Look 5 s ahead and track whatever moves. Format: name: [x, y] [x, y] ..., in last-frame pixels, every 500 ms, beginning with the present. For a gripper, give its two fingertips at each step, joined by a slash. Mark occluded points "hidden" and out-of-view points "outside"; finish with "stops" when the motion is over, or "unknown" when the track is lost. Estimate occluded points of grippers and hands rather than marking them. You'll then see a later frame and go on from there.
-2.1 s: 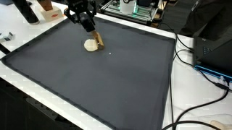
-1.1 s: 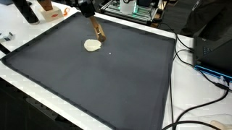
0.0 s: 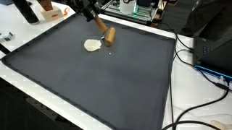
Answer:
wooden dough roller: [107, 33] [108, 35] [108, 37] [105, 38] [103, 40] [102, 41] [103, 41] [103, 41] [100, 38] [95, 34] [87, 28]
gripper: [91, 20]/[99, 15] [93, 23]/[100, 19] [93, 25]/[100, 22] [91, 26]/[98, 23] [89, 28]/[96, 26] [89, 29]/[95, 28] [89, 30]/[95, 28] [90, 29]/[96, 27] [88, 27]/[94, 25] [83, 20]/[90, 19] [76, 11]/[84, 13]

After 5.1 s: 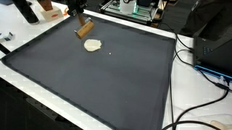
wooden dough roller: [84, 27] [78, 27] [78, 29] [79, 32] [79, 33] [79, 34] [79, 34] [79, 34] [80, 34] [81, 33] [85, 29]
gripper: [73, 9]/[81, 12] [69, 9]/[75, 14] [69, 15]/[74, 21] [72, 18]/[77, 24] [73, 20]/[78, 26] [73, 20]/[78, 26] [73, 20]/[78, 26] [73, 20]/[78, 26] [72, 21]/[79, 26] [71, 17]/[79, 21] [72, 10]/[82, 11]

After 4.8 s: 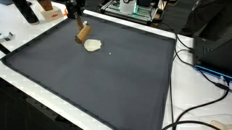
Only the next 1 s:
wooden dough roller: [82, 31] [89, 26] [95, 20]
gripper: [71, 13]/[81, 15] [77, 6]/[88, 6] [82, 0]/outside

